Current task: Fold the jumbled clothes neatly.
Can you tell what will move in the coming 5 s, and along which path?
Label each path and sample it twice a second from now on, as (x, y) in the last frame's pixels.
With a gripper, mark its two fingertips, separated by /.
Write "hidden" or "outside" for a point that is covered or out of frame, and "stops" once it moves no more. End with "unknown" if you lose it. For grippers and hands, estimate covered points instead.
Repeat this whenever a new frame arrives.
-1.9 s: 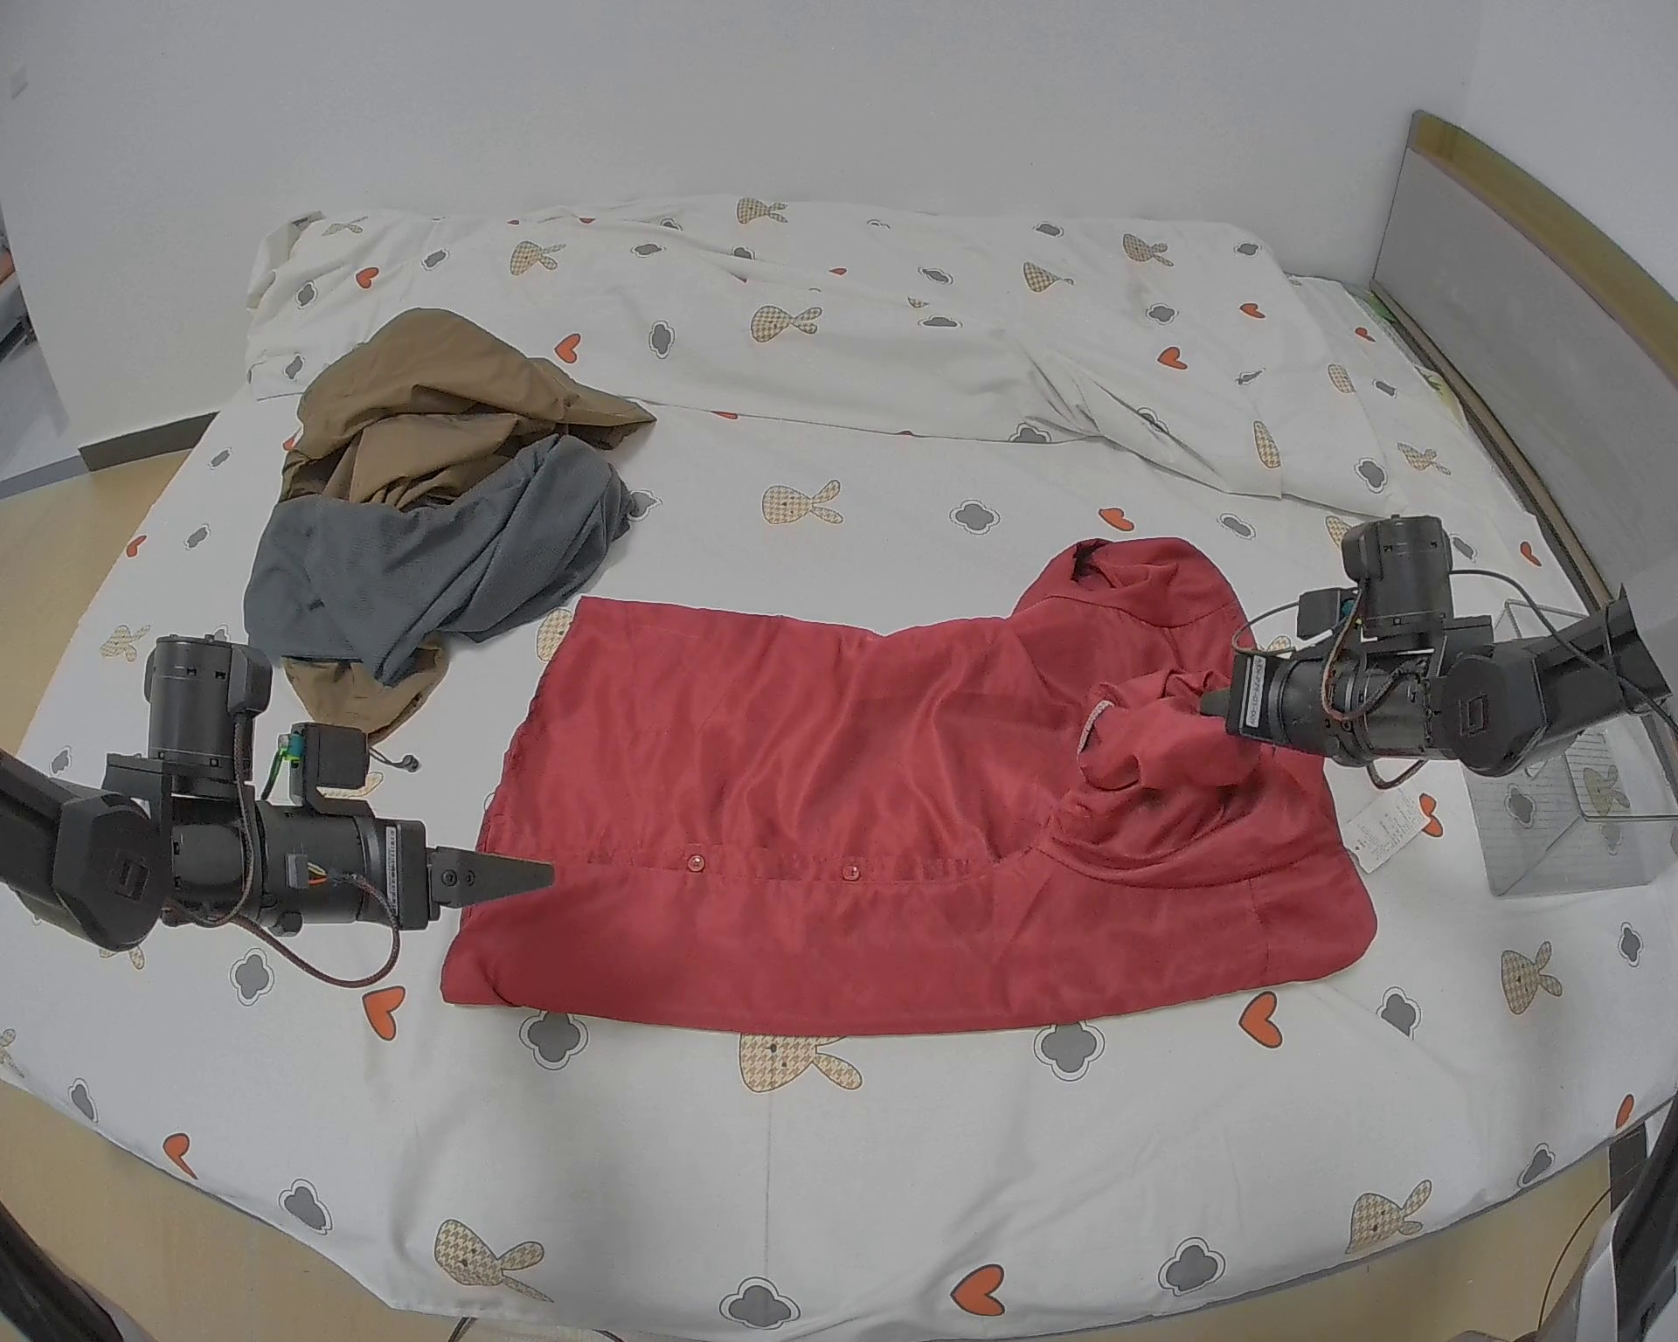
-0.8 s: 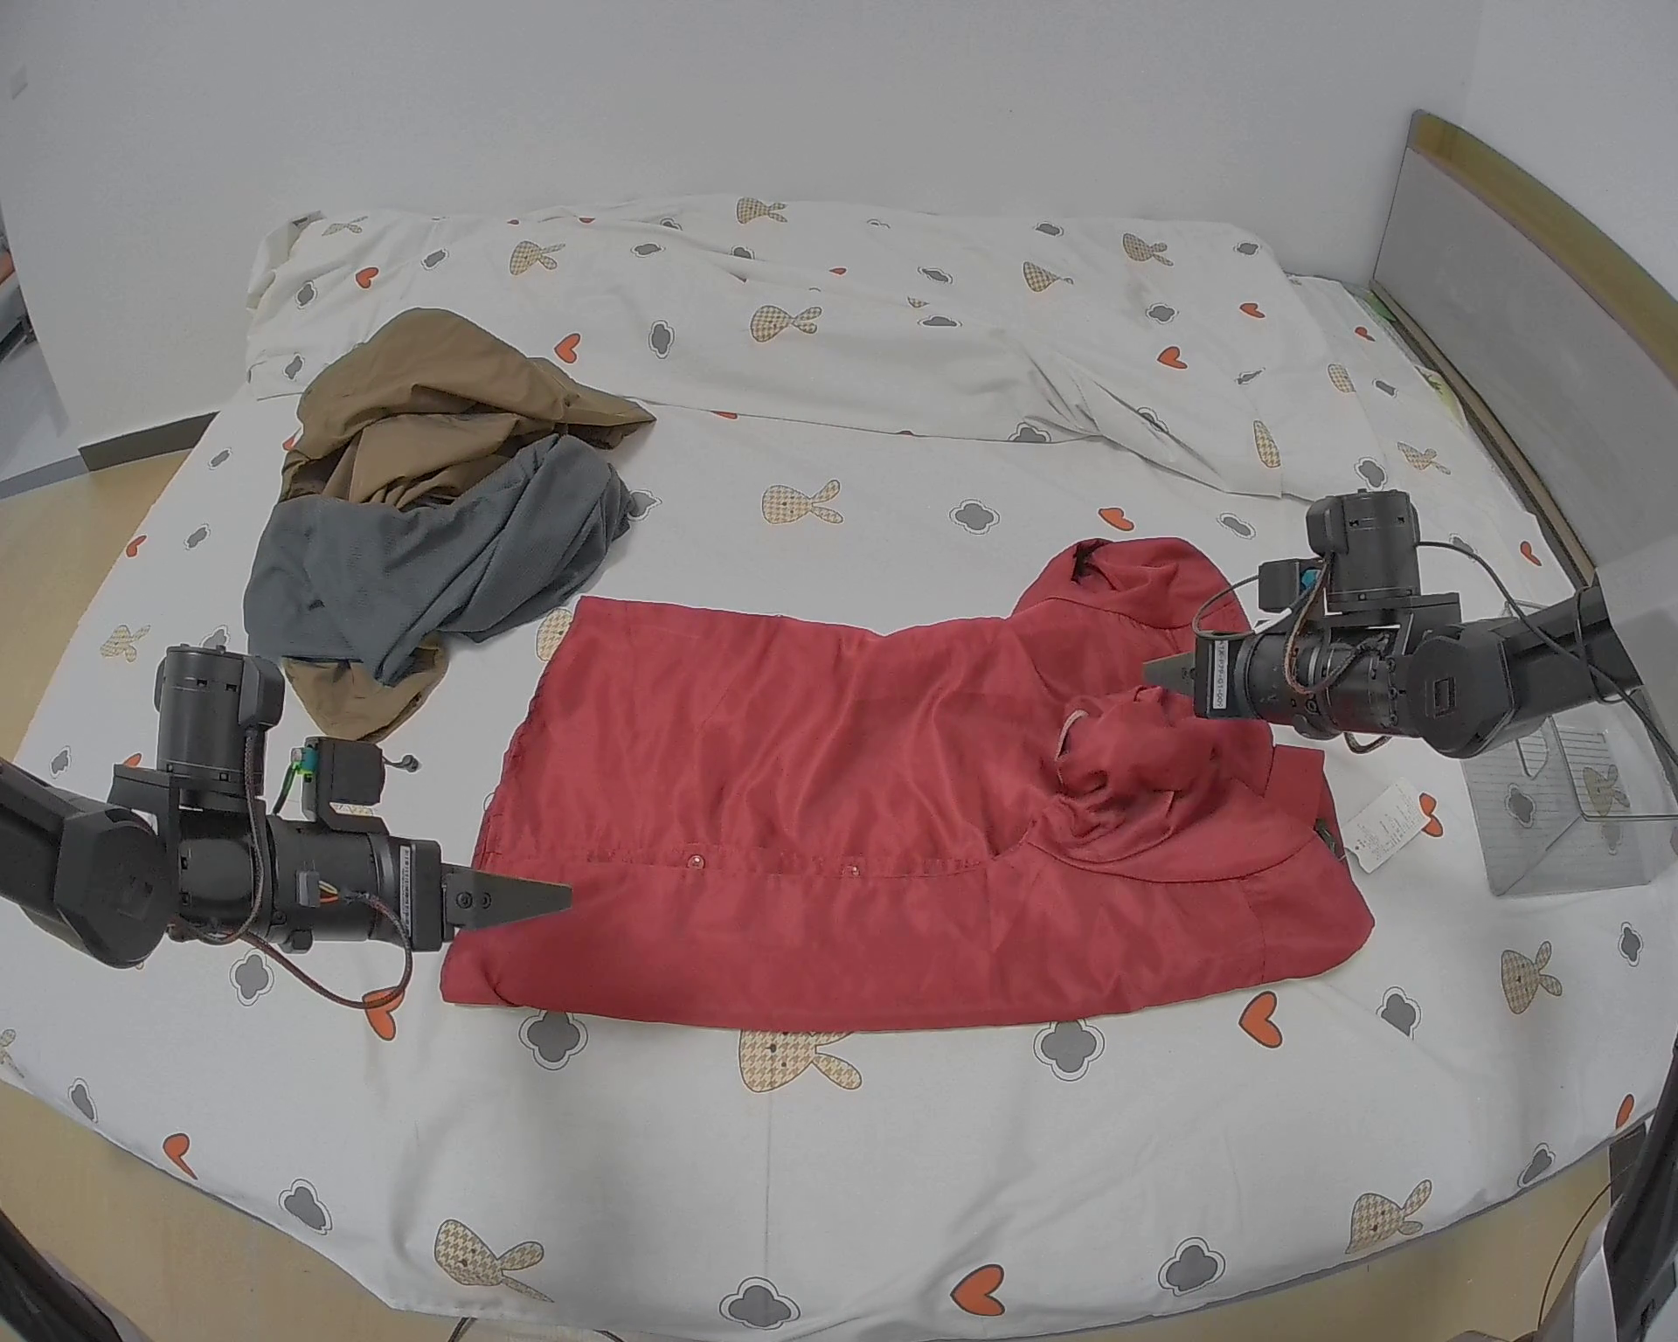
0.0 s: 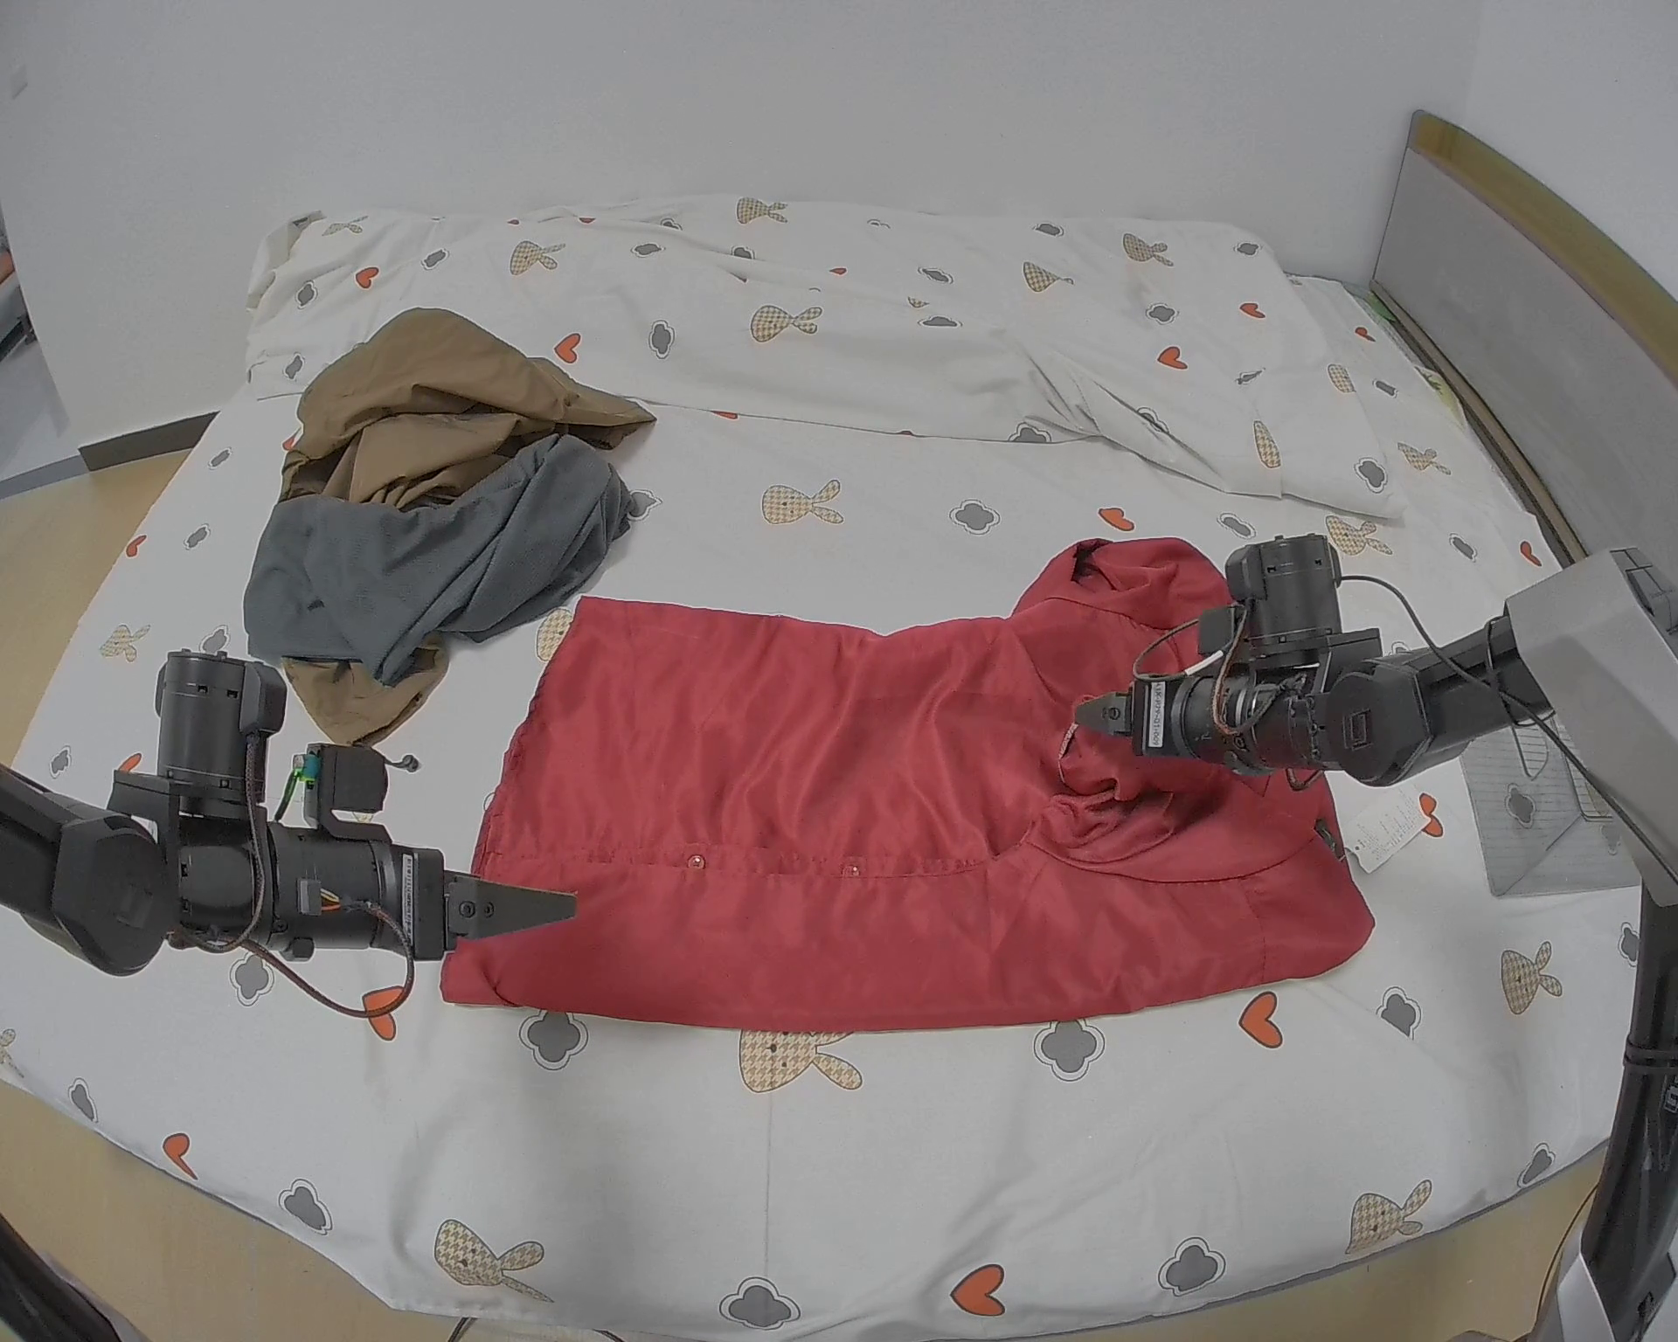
robot's right gripper: (1086, 700)/(1189, 708) (1122, 735)/(1162, 736) (1155, 733)/(1161, 733) (1172, 813)/(1179, 812) (1122, 843)/(1245, 837) (1146, 688)/(1268, 702) (1080, 739)/(1195, 746) (1114, 815)/(1234, 819) (1112, 903)/(1236, 899) (1106, 906)/(1225, 906) (1093, 917)/(1208, 922)

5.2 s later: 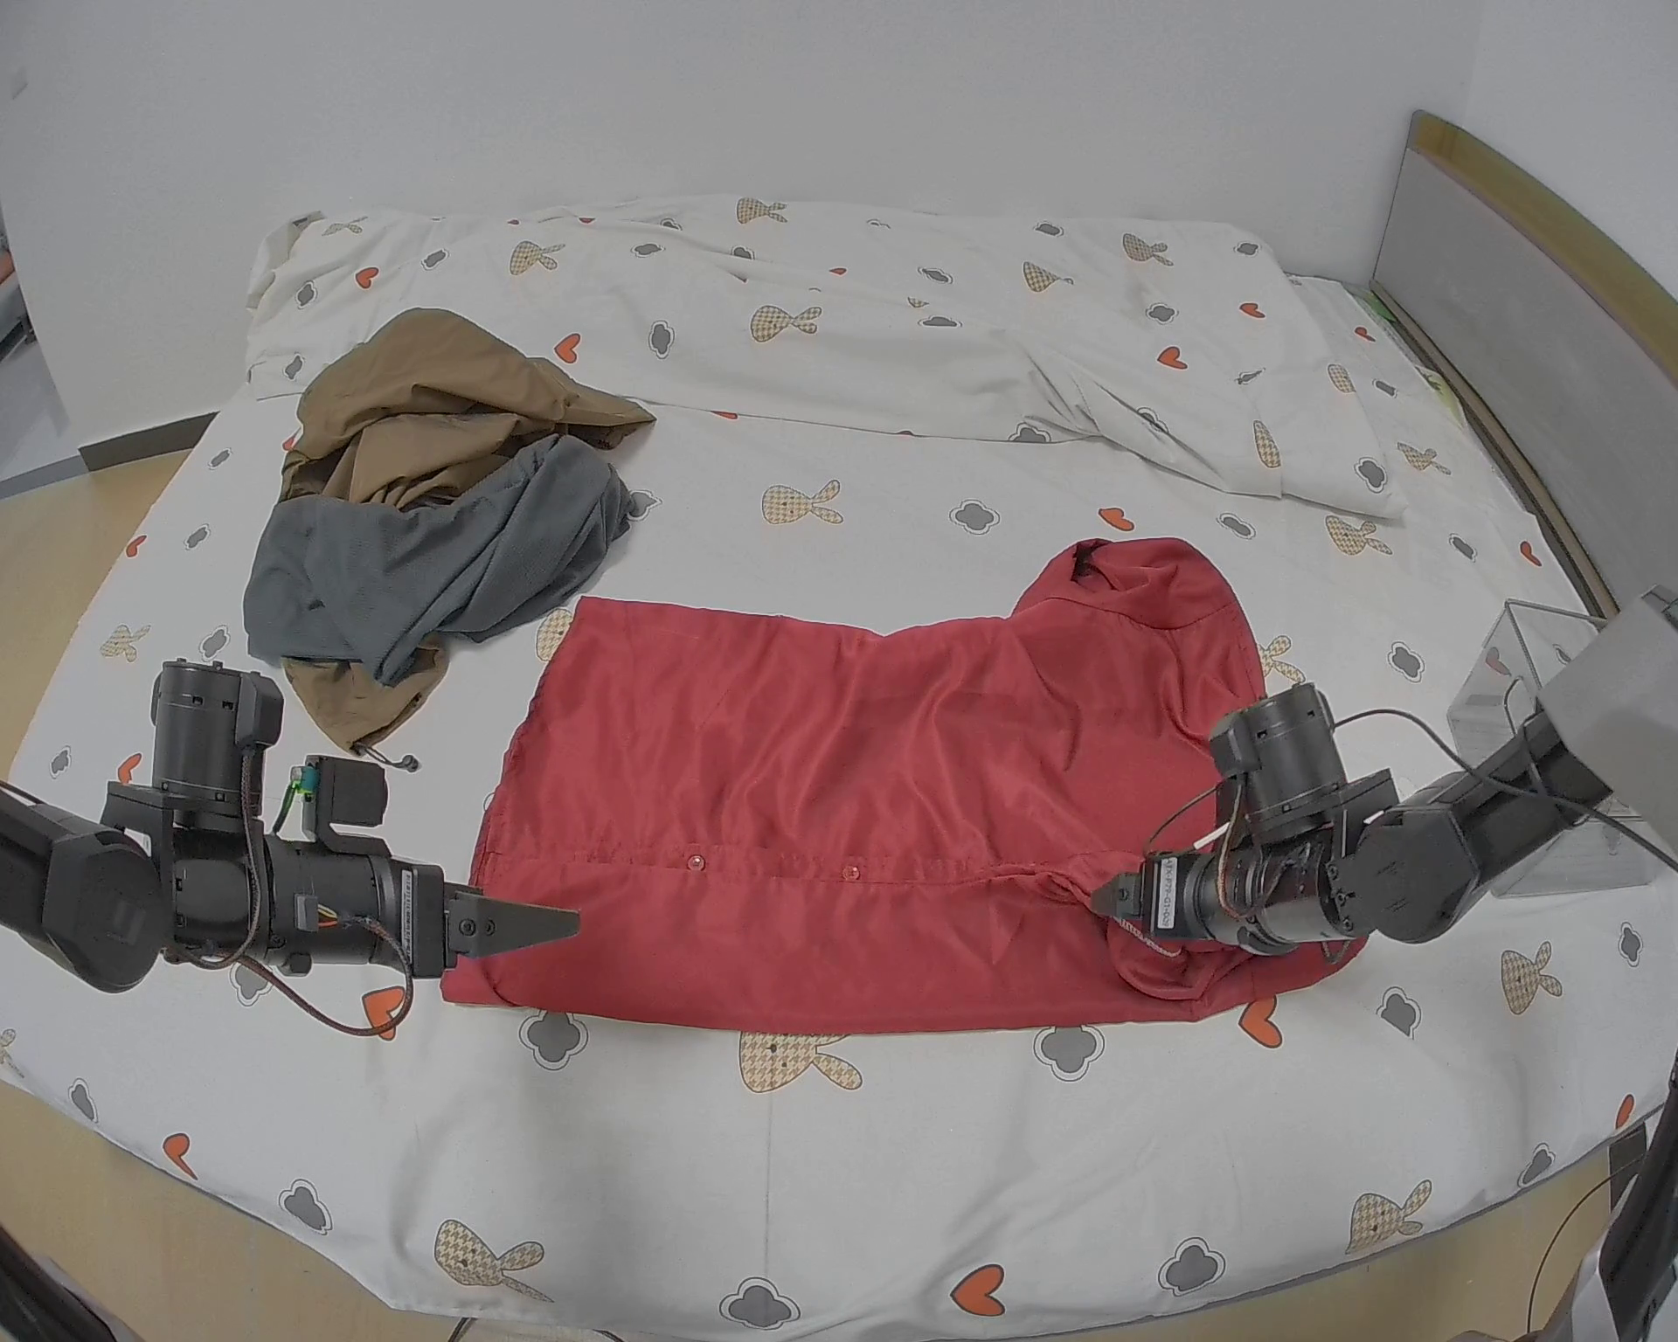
robot's right gripper: (1099, 888)/(1217, 896) (1171, 789)/(1279, 814) (1172, 779)/(1258, 803) (1133, 815)/(1223, 836) (1164, 816)/(1200, 824) (1195, 796)/(1200, 798) (1245, 757)/(1250, 759) (1274, 743)/(1279, 746) (1271, 741)/(1290, 753) (1263, 698)/(1342, 753) (1307, 724)/(1375, 781)

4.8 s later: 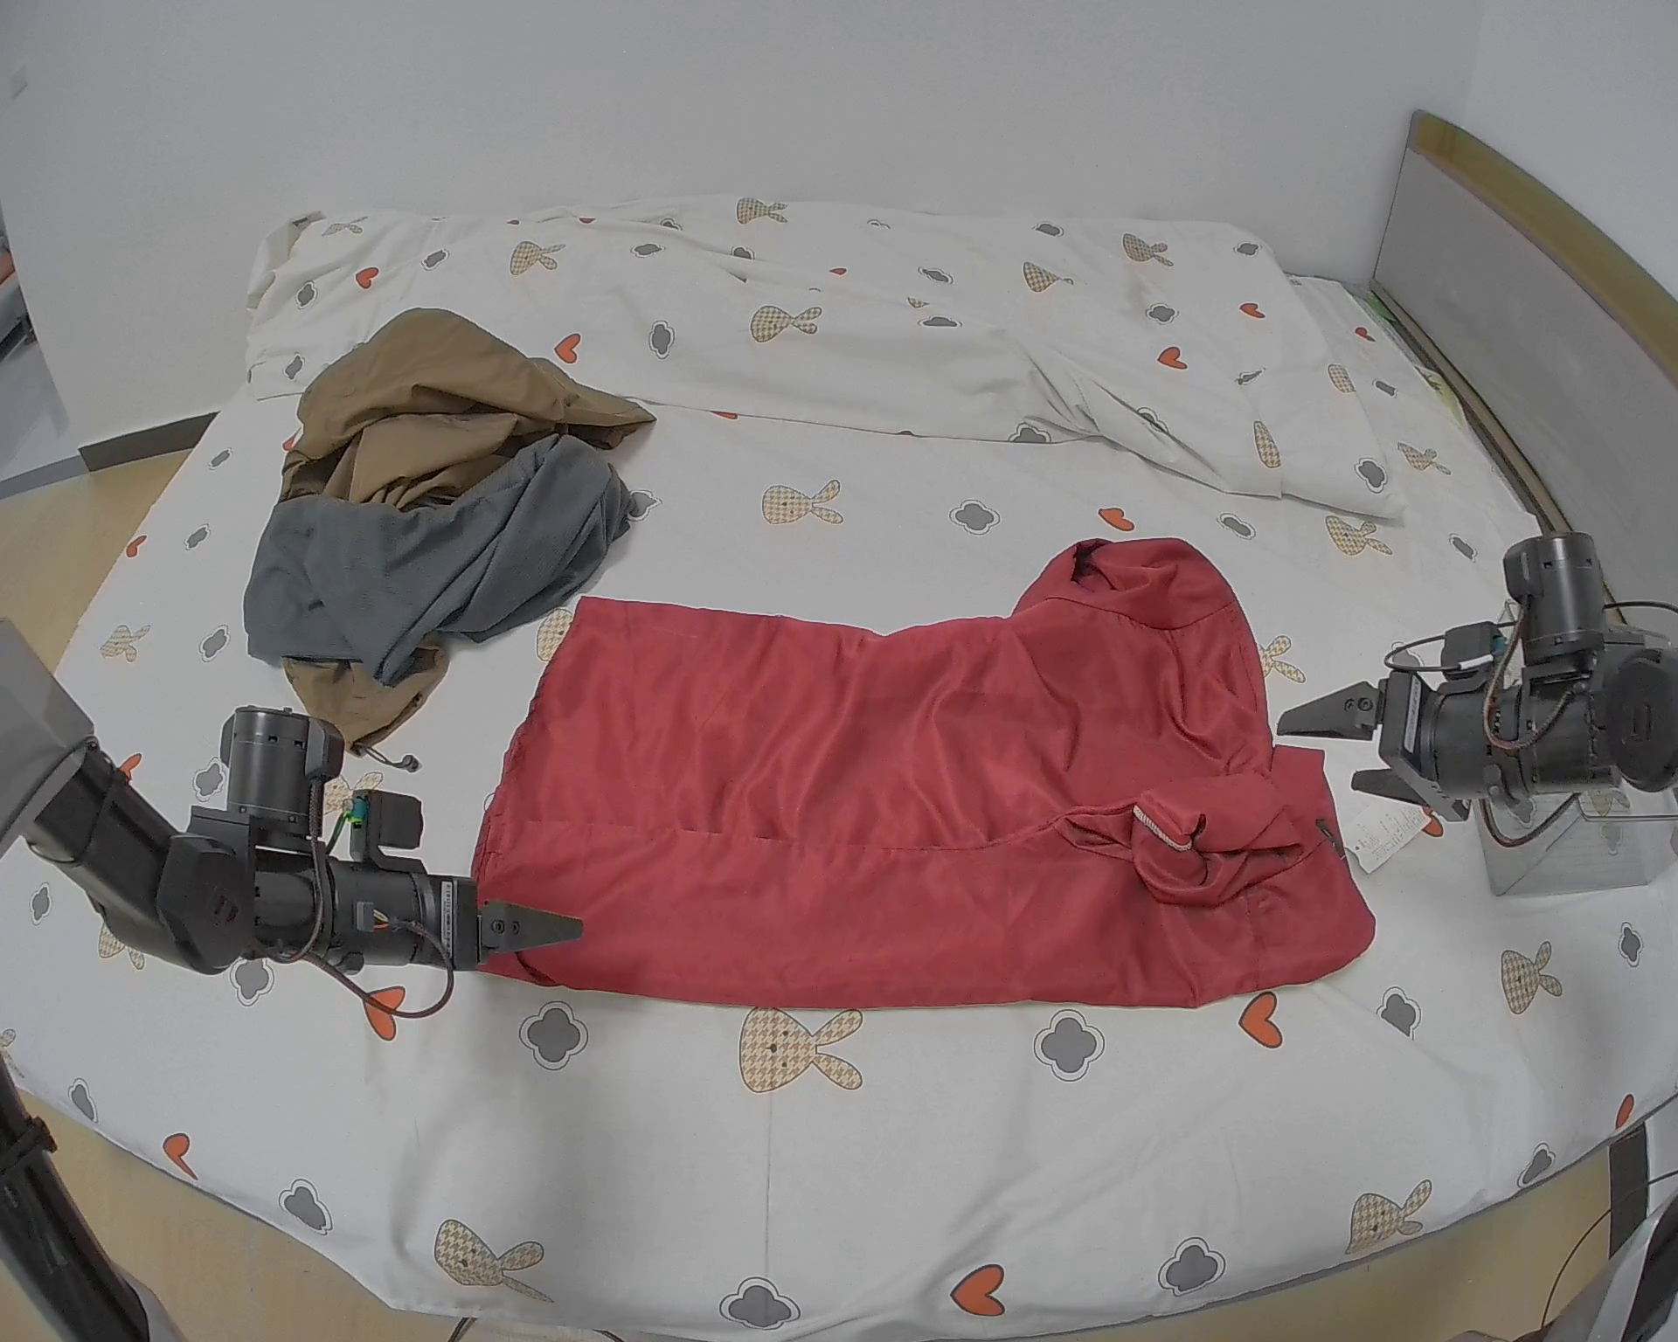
robot's left gripper: (497, 909)/(583, 918) (504, 920)/(586, 923) (458, 954)/(538, 952) (453, 956)/(534, 954) (451, 952)/(532, 950) (445, 934)/(527, 933) (464, 890)/(552, 895) (503, 922)/(589, 923) (495, 951)/(580, 950) (468, 965)/(552, 960) (453, 960)/(537, 957)
robot's right gripper: (1287, 716)/(1360, 774) (1292, 751)/(1358, 800) (1211, 737)/(1282, 785) (1083, 823)/(1164, 864) (1079, 884)/(1160, 922) (1147, 793)/(1223, 839) (1296, 796)/(1367, 825) (1289, 861)/(1360, 879) (1301, 890)/(1331, 898) (1358, 876)/(1363, 878) (1340, 906)/(1348, 908)

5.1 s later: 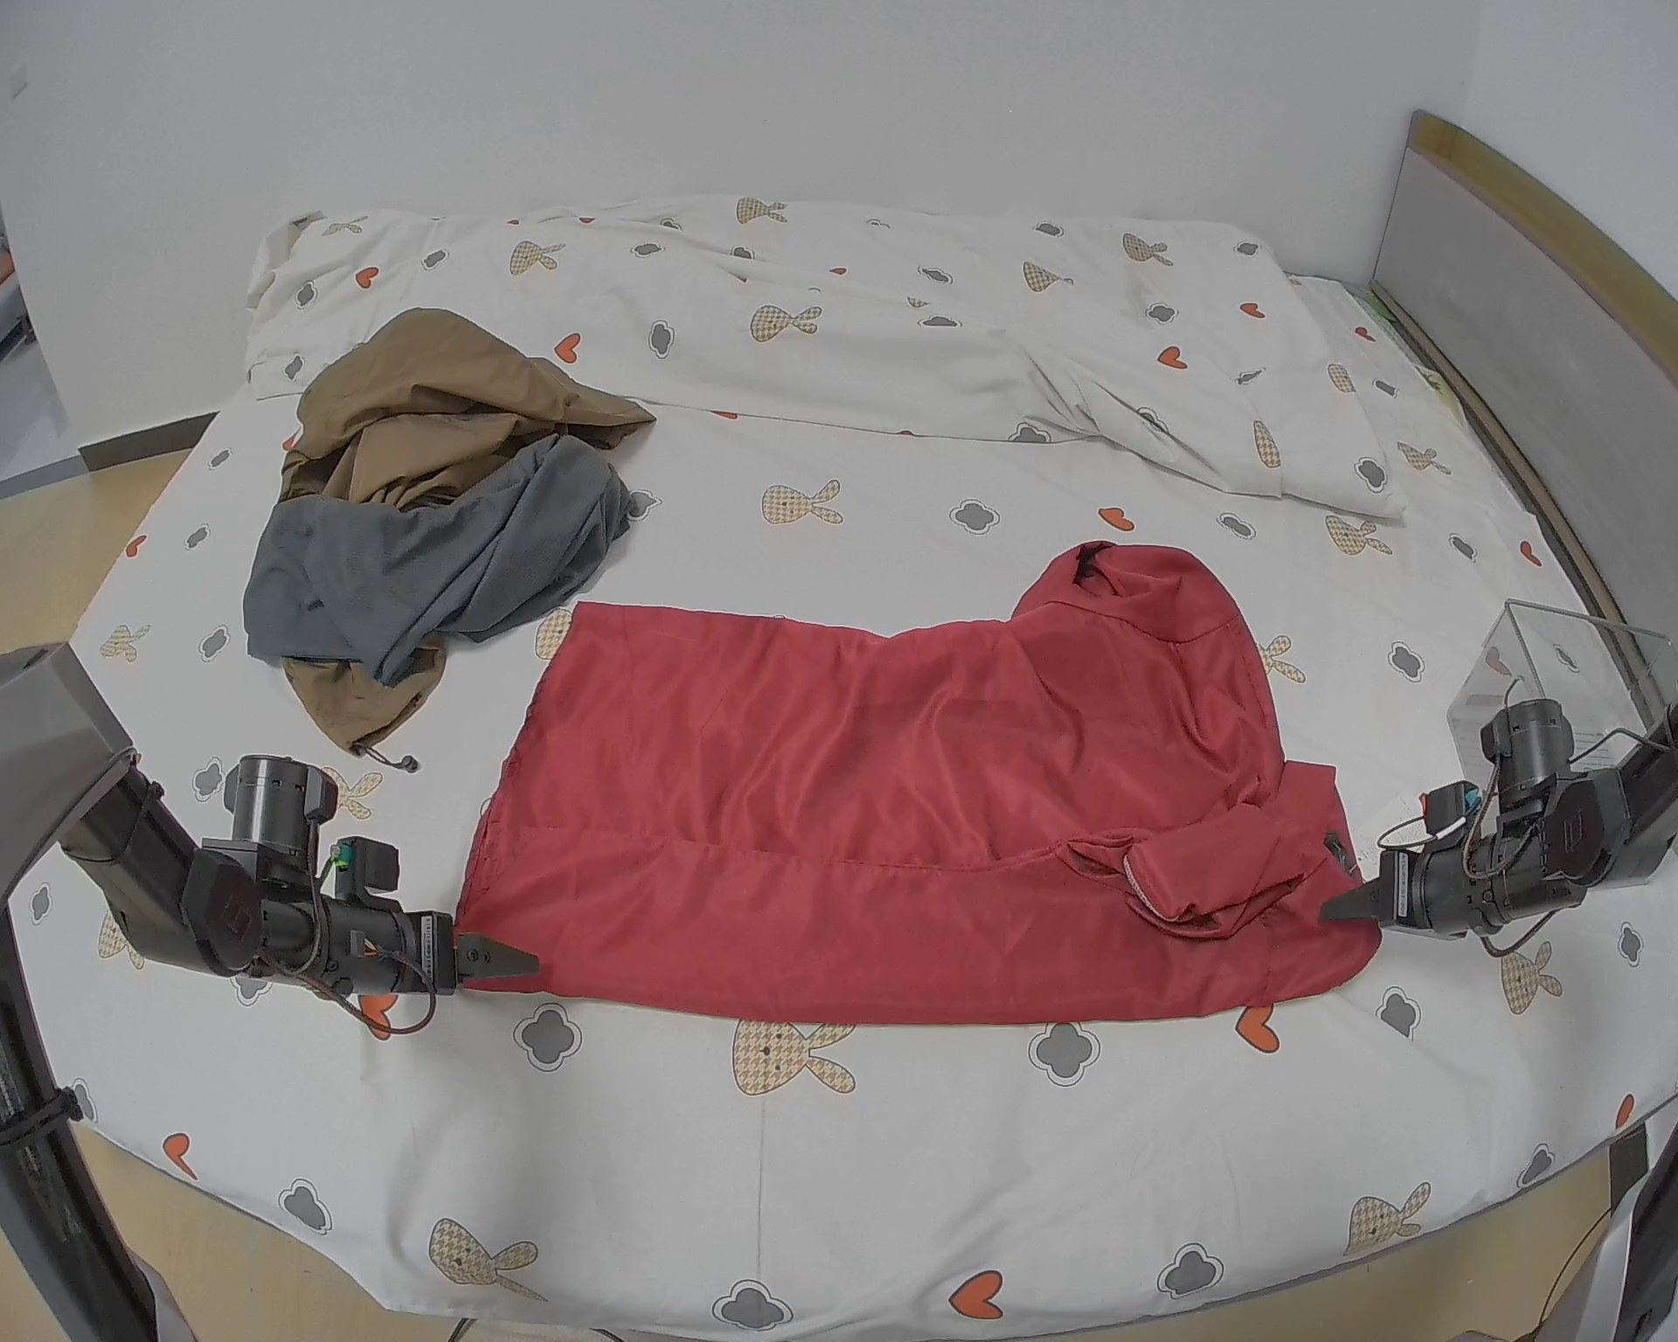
robot's left gripper: (452, 957)/(536, 954) (429, 860)/(514, 828) (397, 866)/(495, 855) (416, 929)/(533, 1012) (448, 976)/(559, 1067) (452, 987)/(562, 1077) (449, 984)/(559, 1073) (454, 984)/(563, 1072) (474, 993)/(578, 1087) (497, 925)/(596, 1016) (515, 907)/(605, 987)
robot's right gripper: (1328, 901)/(1354, 907) (1369, 745)/(1438, 772) (1401, 741)/(1481, 761) (1276, 1026)/(1396, 957) (1265, 1035)/(1368, 941) (1267, 1001)/(1367, 911) (1261, 992)/(1358, 906) (1296, 956)/(1326, 931) (1313, 938)/(1318, 933) (1319, 923)/(1325, 918) (1324, 918)/(1329, 913)

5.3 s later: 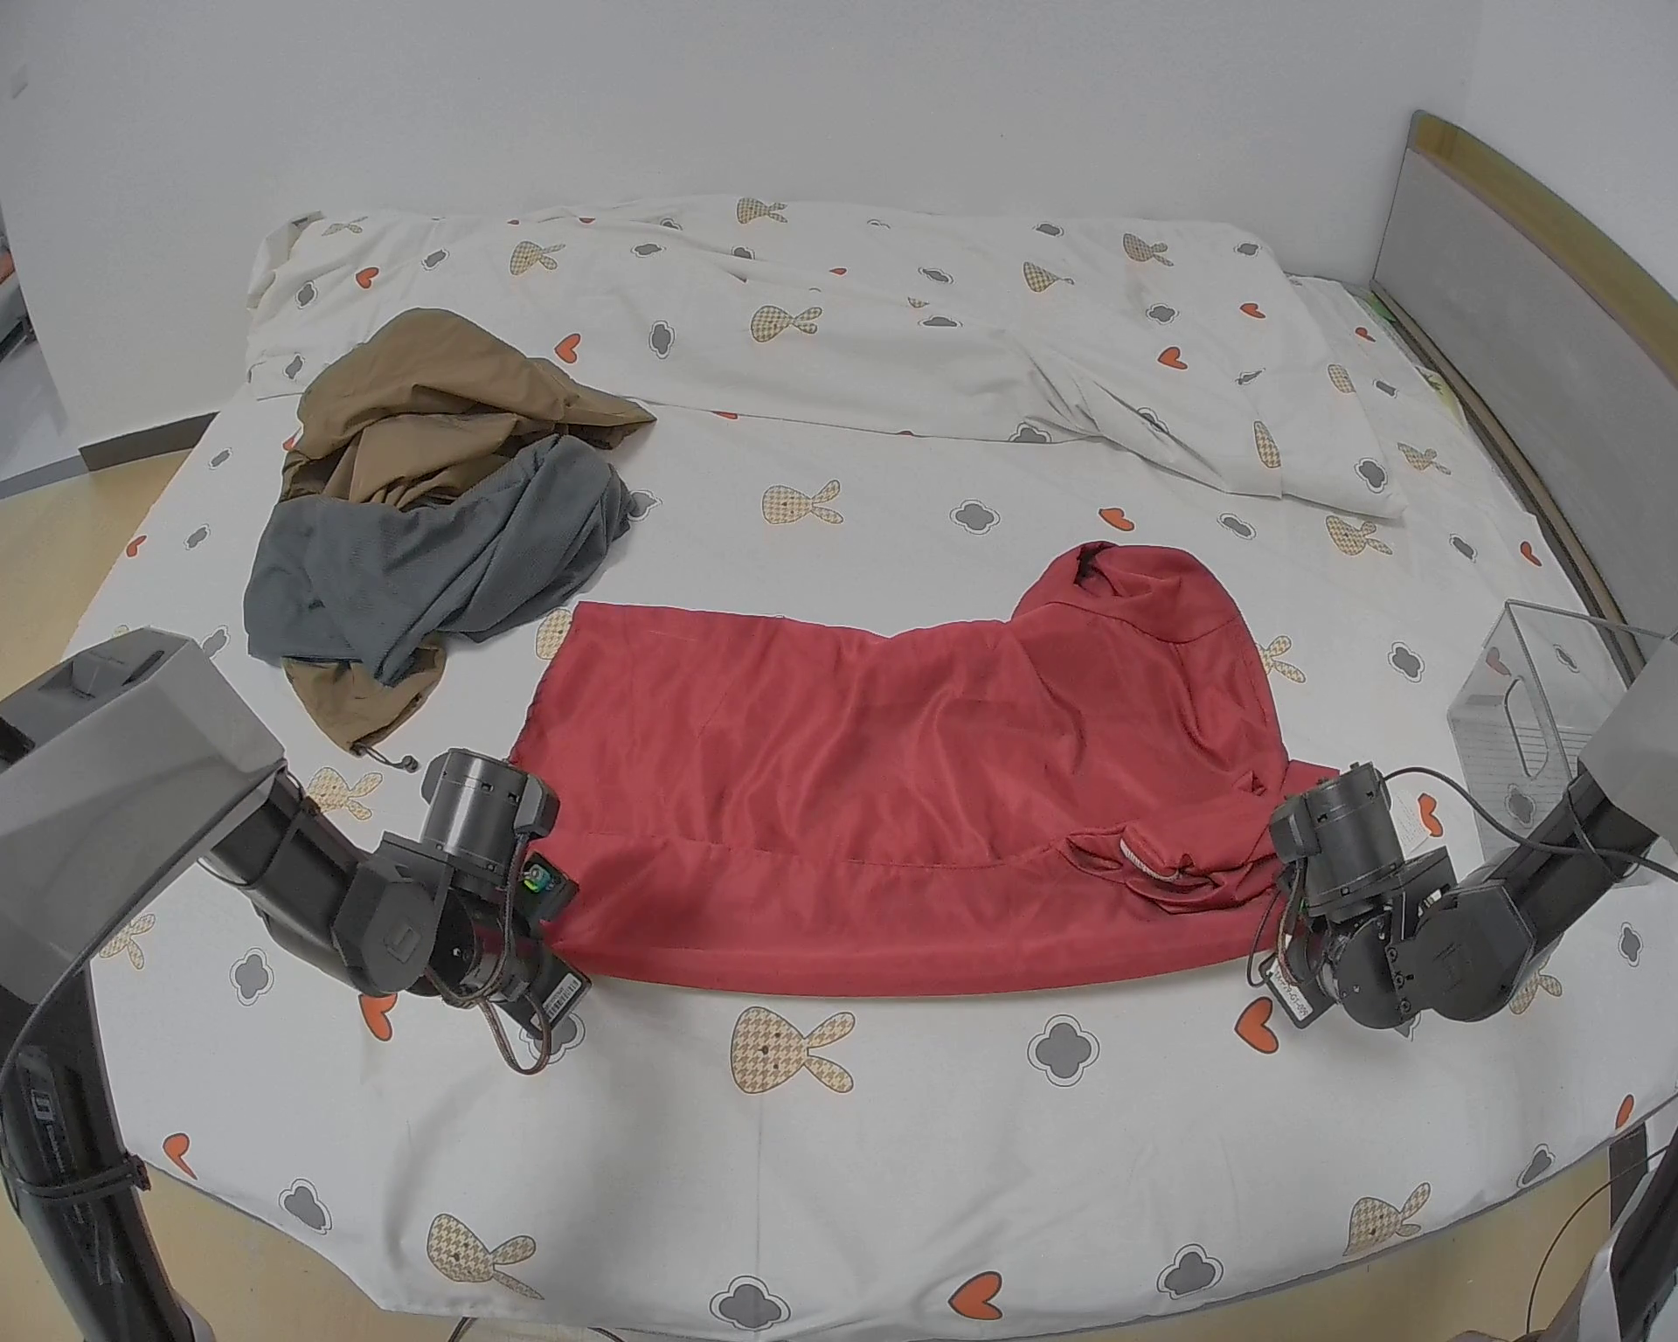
red shirt: (939, 802) (933, 853) (926, 903) (920, 954) (913, 966) stops
robot's left gripper: (546, 951)/(555, 958) (529, 994)/(533, 998) (497, 1106)/(502, 1112) (480, 1154)/(485, 1159) (432, 1096)/(526, 1209) (387, 1073)/(493, 1193) (427, 906)/(547, 907) (416, 658)/(512, 552) (391, 630)/(479, 522) (410, 614)/(488, 522) (439, 665)/(492, 550)
robot's right gripper: (1323, 920)/(1329, 915) (1335, 965)/(1341, 959) (1341, 1052)/(1347, 1046) (1338, 1110)/(1346, 1099) (1293, 1157)/(1387, 1039) (1277, 1084)/(1391, 966) (1304, 1100)/(1419, 1014) (1293, 1156)/(1404, 1070) (1302, 1165)/(1416, 1083) (1303, 1007)/(1417, 977) (1328, 870)/(1437, 879)

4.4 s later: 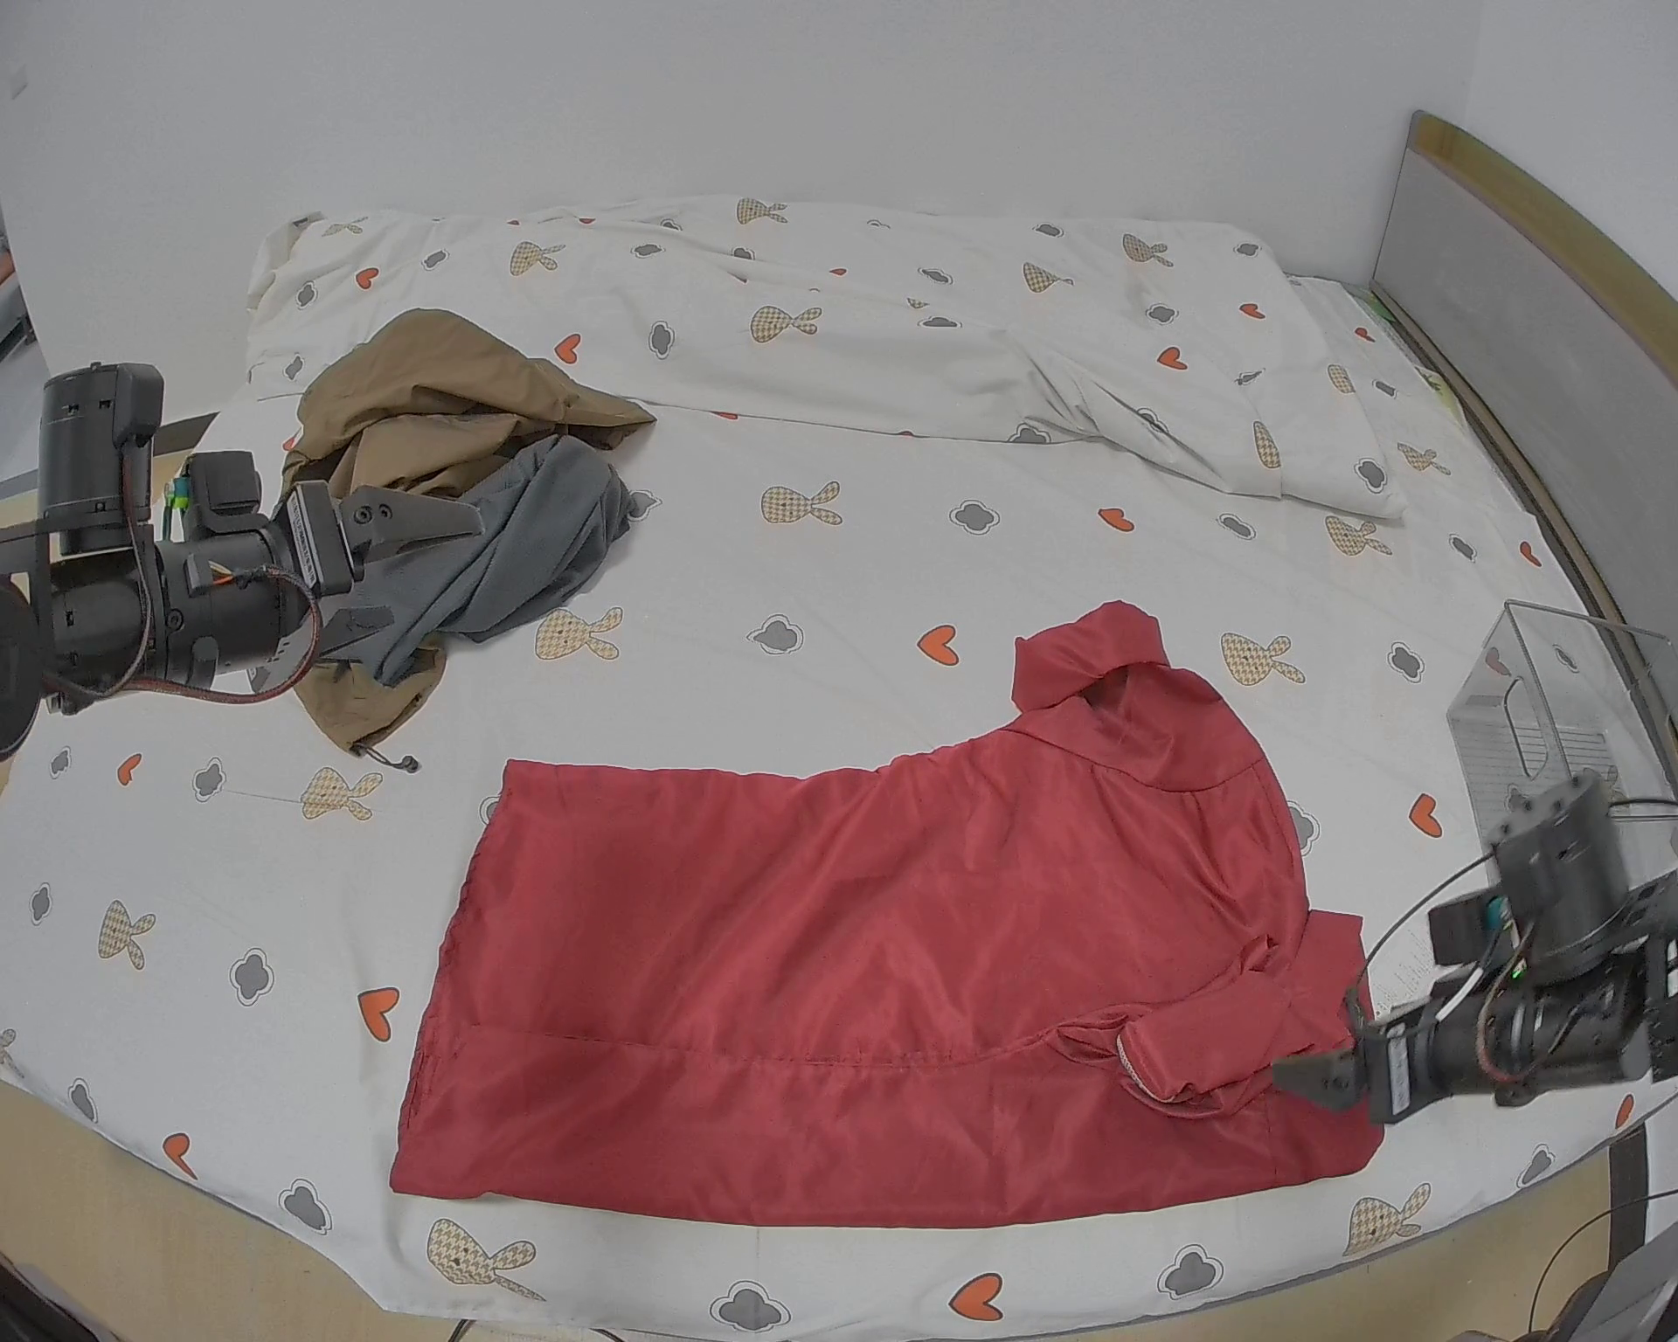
robot's left gripper: (399, 610)/(482, 520) (447, 656)/(502, 541) (413, 692)/(465, 586) (442, 736)/(499, 641) (450, 752)/(508, 660) (453, 761)/(513, 676) (457, 767)/(518, 682) (460, 771)/(521, 687) (476, 780)/(539, 708) (484, 769)/(546, 735) (532, 754)/(586, 727)
robot's right gripper: (1280, 1063)/(1400, 1011) (1349, 878)/(1457, 889) (1261, 870)/(1374, 847) (1252, 724)/(1360, 741) (1182, 659)/(1280, 666) (1149, 666)/(1245, 659) (1139, 668)/(1232, 662) (1162, 677)/(1168, 677) (1219, 638)/(1225, 638) (1204, 648)/(1210, 647) (1176, 663)/(1183, 662)

